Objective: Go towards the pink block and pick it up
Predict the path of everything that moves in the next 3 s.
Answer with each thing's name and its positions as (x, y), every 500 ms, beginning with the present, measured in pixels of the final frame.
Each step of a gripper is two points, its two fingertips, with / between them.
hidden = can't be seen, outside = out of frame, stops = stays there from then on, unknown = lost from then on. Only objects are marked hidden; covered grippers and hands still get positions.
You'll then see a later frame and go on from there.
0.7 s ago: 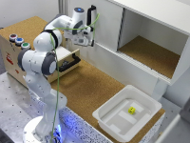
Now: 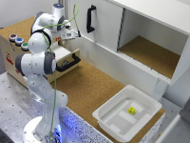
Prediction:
gripper: (64, 39)/(54, 41) (59, 42)/(50, 45) (57, 46)/(49, 50) (58, 48)/(50, 53) (59, 49)/(50, 54) (57, 51)/(49, 56) (57, 53)/(48, 58)

